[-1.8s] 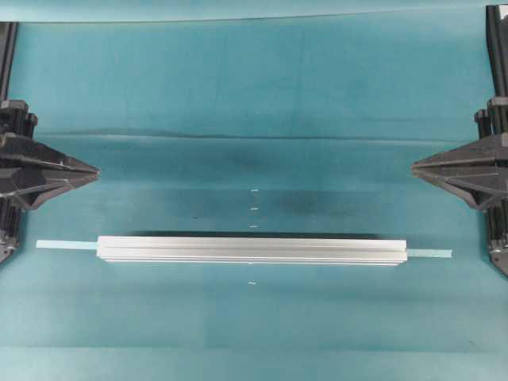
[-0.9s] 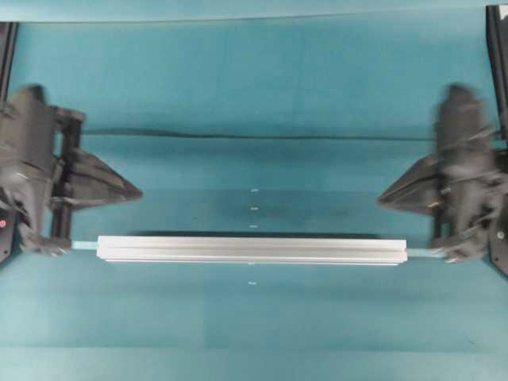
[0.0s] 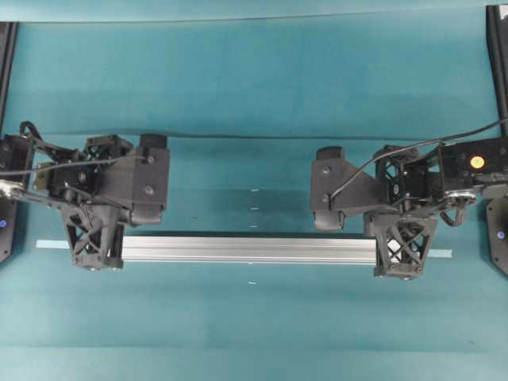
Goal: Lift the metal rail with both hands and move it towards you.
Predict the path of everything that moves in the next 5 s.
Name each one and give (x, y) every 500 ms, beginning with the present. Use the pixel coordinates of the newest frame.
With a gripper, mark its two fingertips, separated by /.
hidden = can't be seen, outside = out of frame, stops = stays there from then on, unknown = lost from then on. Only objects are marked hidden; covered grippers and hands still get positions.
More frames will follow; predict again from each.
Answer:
long silver metal rail: (252, 249) (252, 249) (252, 249) (252, 249) (252, 249) (252, 249) (252, 249) (252, 248) (252, 247) (253, 238) (254, 224)
robot's left gripper: (165, 221)/(165, 221) (166, 219)/(164, 231) (168, 203)/(162, 262) (165, 213)/(162, 269) (170, 219)/(167, 272) (173, 224)/(170, 275) (174, 225)/(172, 275) (175, 244)/(173, 261) (176, 244)/(174, 260) (171, 238)/(170, 255) (165, 221)/(163, 242)
robot's right gripper: (362, 233)/(362, 232) (350, 246)/(350, 221) (356, 264)/(354, 210) (353, 270)/(351, 219) (349, 272)/(347, 223) (350, 274)/(348, 227) (349, 274)/(347, 227) (347, 262)/(348, 243) (347, 263)/(348, 244) (349, 264)/(350, 244) (370, 254)/(371, 231)

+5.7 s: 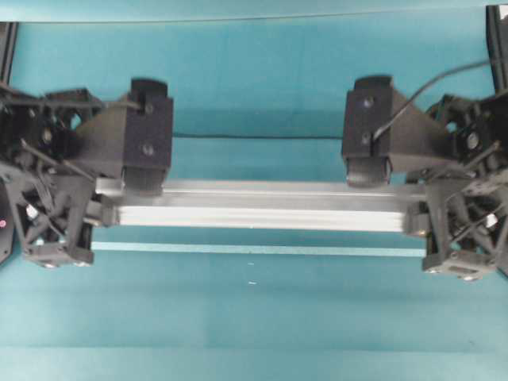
long silver metal rail: (256, 205) (258, 198) (259, 190) (258, 194) (256, 201) (254, 208) (254, 215) (254, 223) (254, 228) stops
robot's left gripper: (144, 194)/(143, 218) (142, 181)/(141, 208) (145, 181)/(144, 208) (153, 162)/(154, 185) (167, 187)/(168, 206) (175, 199)/(175, 217) (177, 208)/(178, 225) (180, 212)/(181, 229) (181, 222)/(182, 239) stops
robot's right gripper: (395, 236)/(396, 208) (408, 225)/(409, 194) (408, 225)/(409, 194) (385, 206)/(388, 180) (366, 219)/(368, 196) (355, 228)/(357, 207) (346, 239)/(347, 219) (344, 247)/(345, 228) stops

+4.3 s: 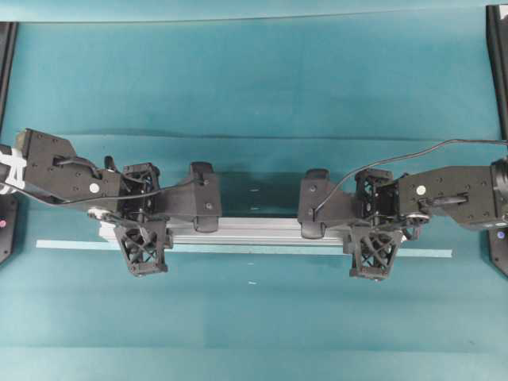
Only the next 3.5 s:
robot's left gripper: (182, 223)/(183, 239) (184, 223)/(185, 240) (184, 223)/(185, 240) (182, 205)/(185, 255) (179, 201)/(179, 253) (176, 185)/(172, 245) (164, 165)/(155, 234) (140, 152)/(130, 225)
robot's right gripper: (343, 250)/(344, 231) (342, 249)/(343, 231) (342, 253)/(343, 229) (338, 272)/(343, 227) (324, 258)/(331, 211) (331, 237)/(336, 183) (375, 210)/(375, 146) (409, 202)/(407, 135)

